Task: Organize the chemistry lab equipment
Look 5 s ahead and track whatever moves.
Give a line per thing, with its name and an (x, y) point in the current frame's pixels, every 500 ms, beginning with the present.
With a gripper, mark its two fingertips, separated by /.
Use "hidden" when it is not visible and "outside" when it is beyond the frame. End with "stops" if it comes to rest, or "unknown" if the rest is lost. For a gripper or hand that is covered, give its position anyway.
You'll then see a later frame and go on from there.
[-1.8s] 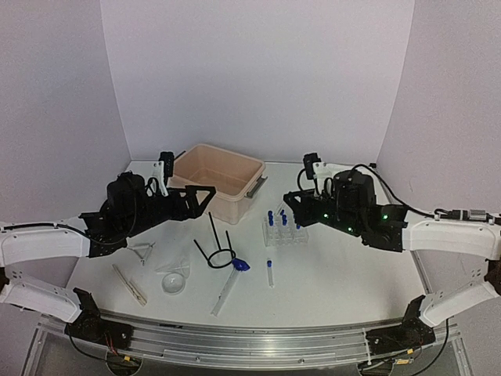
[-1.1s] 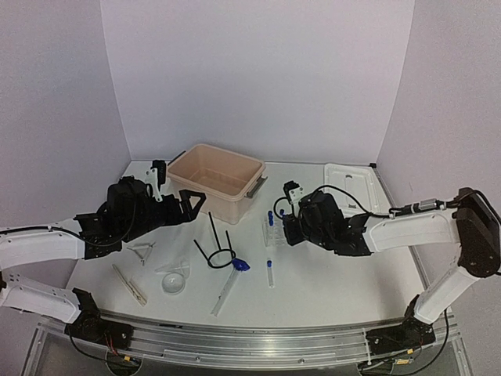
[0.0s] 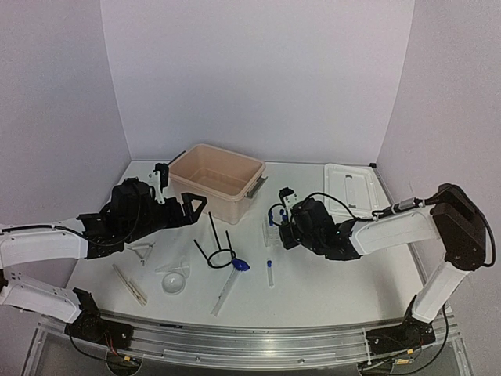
robot's right gripper: (284, 223)/(285, 222) (284, 223)/(286, 222) (285, 225)/(286, 224) (285, 226)/(286, 226) (285, 228)/(286, 228) (285, 230)/(286, 229) (285, 229)/(286, 229) (281, 231)/(290, 228) (278, 221)/(300, 215) (271, 247)/(291, 241) (266, 266)/(280, 263)

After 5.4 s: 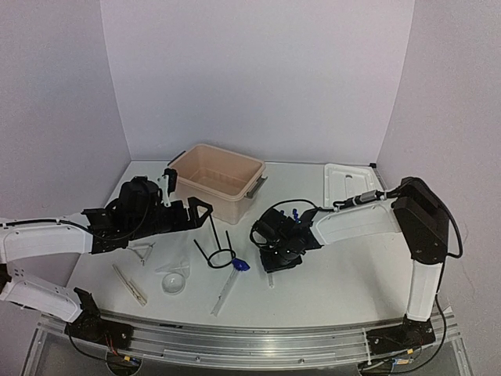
blue-capped test tube: (270, 273) (274, 270) (267, 231) (252, 211) (247, 211) (246, 213) (247, 216) (247, 222) (247, 223) (251, 223) (277, 225)
robot's left gripper: (186, 214)/(211, 209) (184, 216)/(210, 212) (224, 218)/(233, 224) (252, 215)/(251, 220) (255, 216)/(255, 217) (257, 219)/(257, 220) (253, 228)/(253, 230) (253, 232)/(253, 234) (254, 233)/(253, 235) (255, 228)/(253, 240) (223, 215)/(241, 228)
robot's right gripper: (265, 266)/(276, 264) (269, 264)/(271, 264) (263, 202)/(265, 202) (250, 192)/(251, 192) (243, 194)/(244, 194) (247, 196)/(256, 196) (256, 204)/(271, 204) (245, 212)/(257, 210) (243, 214)/(251, 213) (247, 214)/(249, 213) (280, 218)/(282, 218)

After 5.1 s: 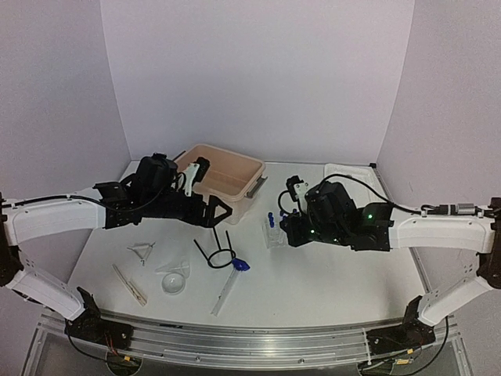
blue-capped test tube: (283, 226) (277, 231) (273, 230) hidden hidden hidden hidden hidden hidden hidden hidden
robot's left gripper: (206, 206)/(231, 212) (170, 209)/(200, 203) (171, 210)/(200, 203) (173, 211)/(202, 205) (173, 210)/(203, 205) stops
robot's right gripper: (282, 224)/(284, 223) (275, 228)/(277, 228) (271, 225)/(273, 224) (270, 224)/(272, 224) (270, 224)/(272, 223) (271, 224)/(272, 223) (272, 227)/(274, 226) (272, 229)/(274, 228) stops

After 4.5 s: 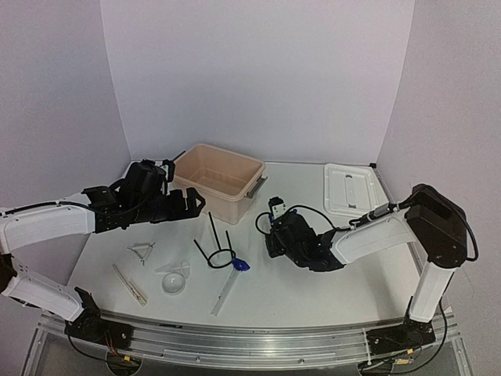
robot's left gripper: (175, 208)/(204, 202) (175, 208)/(204, 203) (176, 207)/(205, 202) (176, 208)/(205, 202) (176, 208)/(205, 202) (177, 209)/(206, 203) (179, 206)/(208, 200) (181, 203)/(210, 197) (204, 209)/(228, 204) (242, 231)/(257, 227) (258, 225)/(261, 224)
robot's right gripper: (273, 231)/(275, 230) (273, 231)/(275, 231) (273, 232)/(274, 231) (272, 232)/(274, 232) (272, 233)/(275, 232) (269, 235)/(277, 233) (263, 225)/(282, 220) (284, 200)/(307, 200) (319, 206)/(335, 215) (321, 211)/(337, 219) (318, 219)/(330, 225)

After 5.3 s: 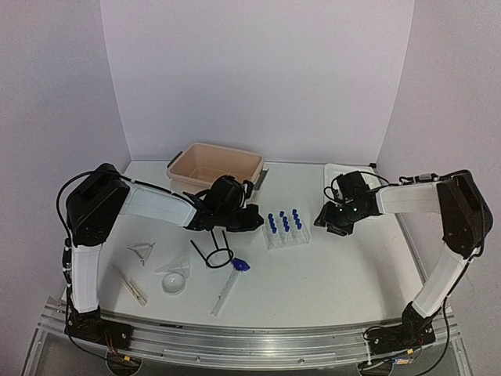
blue-capped test tube: (287, 236) (287, 236) (287, 236) (293, 235) (299, 233) (304, 232) (314, 233) (324, 231) (338, 232) stops
blue-capped test tube: (275, 237) (275, 237) (275, 237) (280, 236) (287, 235) (292, 233) (302, 233) (312, 231) (326, 232) (330, 233) (330, 233)
clear test tube rack: (286, 233) (286, 233) (286, 233) (291, 232) (297, 231) (303, 230) (312, 230) (322, 229) (334, 229) stops
robot's left gripper: (261, 222)/(262, 222) (254, 245)/(254, 245) (257, 242)/(257, 242) (265, 239)/(265, 239) (274, 236)/(275, 236) (278, 234)/(279, 234) (288, 235)/(288, 235) (299, 232)/(299, 232) (314, 233)/(314, 233) (293, 236)/(302, 237) (231, 190)/(263, 184)
robot's right gripper: (316, 223)/(328, 229) (314, 218)/(326, 224) (313, 219)/(324, 225) (314, 220)/(324, 225) (317, 219)/(326, 224) (322, 220)/(329, 224) (342, 216)/(350, 221) (365, 209)/(373, 215) (374, 207)/(383, 213) (365, 198)/(374, 203) (301, 210)/(311, 211)

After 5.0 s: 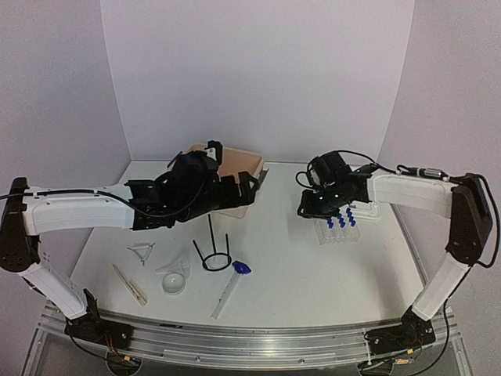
blue-capped test tube: (341, 233) (341, 233) (341, 233) (346, 233) (358, 234) (363, 235) (367, 236) (369, 237) hidden hidden hidden
blue-capped test tube: (330, 233) (330, 233) (330, 233) (335, 233) (347, 233) (351, 234) (356, 235) stops
clear test tube rack: (337, 230) (337, 230) (337, 230) (344, 230) (356, 231) (360, 232) (364, 234) stops
pink plastic bin: (217, 179) (217, 179) (217, 179) (217, 179) (217, 179) (217, 179) (217, 179) (217, 179) (217, 179) (221, 183) (244, 190)
robot's left gripper: (224, 190)/(256, 184) (181, 212)/(215, 205) (178, 214)/(212, 206) (178, 214)/(212, 206) (178, 214)/(212, 206) (178, 213)/(212, 205) (161, 206)/(191, 193) (151, 186)/(178, 172) (151, 191)/(177, 178) (152, 190)/(177, 177) (159, 188)/(182, 177)
robot's right gripper: (299, 212)/(309, 213) (298, 231)/(305, 230) (305, 230)/(311, 229) (315, 227)/(321, 227) (331, 228)/(337, 228) (338, 230)/(345, 230) (293, 196)/(315, 199) (257, 170)/(278, 178) (246, 178)/(263, 187) (258, 186)/(266, 190) (274, 189)/(282, 192)

